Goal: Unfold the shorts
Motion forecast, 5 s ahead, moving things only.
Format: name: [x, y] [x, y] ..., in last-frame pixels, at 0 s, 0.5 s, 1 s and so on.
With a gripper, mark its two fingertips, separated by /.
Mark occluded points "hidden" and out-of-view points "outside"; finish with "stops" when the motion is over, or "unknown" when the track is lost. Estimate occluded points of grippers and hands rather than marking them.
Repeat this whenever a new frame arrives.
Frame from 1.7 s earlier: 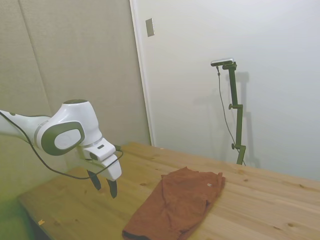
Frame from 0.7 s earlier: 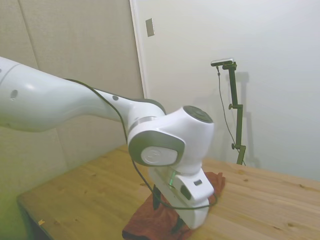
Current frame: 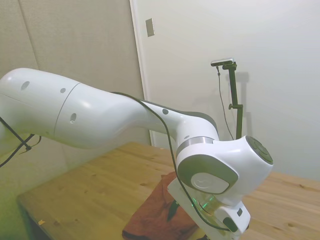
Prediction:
rust-orange shorts: [174, 205] [174, 205] [174, 205] [174, 205] [172, 205] [167, 203] [163, 202] [157, 202] [152, 202] [154, 204] [154, 204]
gripper: outside/[171, 223] outside/[162, 219] outside/[162, 224] [172, 239]/[165, 230] [170, 232]/[170, 231] [159, 189]/[159, 189] [127, 178]/[127, 178] [114, 179]/[114, 179] [102, 183]/[102, 183] [98, 191]/[95, 190] [118, 182]/[109, 178]

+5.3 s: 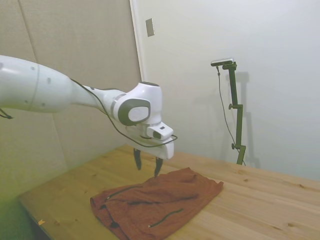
rust-orange shorts: [154, 204] [154, 204] [154, 204] [154, 204] [154, 204] [154, 204] [154, 203] [155, 202] [155, 201] [155, 197] [152, 196]
gripper: [158, 176]/[144, 169] [176, 182]/[165, 174] [192, 197]/[187, 188] [190, 187]/[186, 180] [186, 191]/[181, 184] [186, 192]/[181, 185] [185, 190]/[183, 187] [184, 188]/[184, 188] [175, 164]/[175, 164] [158, 151]/[158, 151] [147, 146]/[147, 146]

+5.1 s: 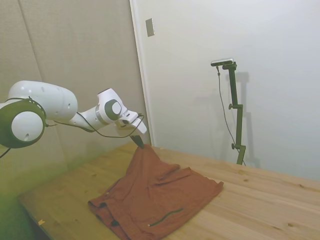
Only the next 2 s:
gripper: [143, 147]/[143, 147] [140, 153]/[139, 153] [142, 158]/[138, 158] [144, 153]/[134, 153] [138, 156]/[131, 156]

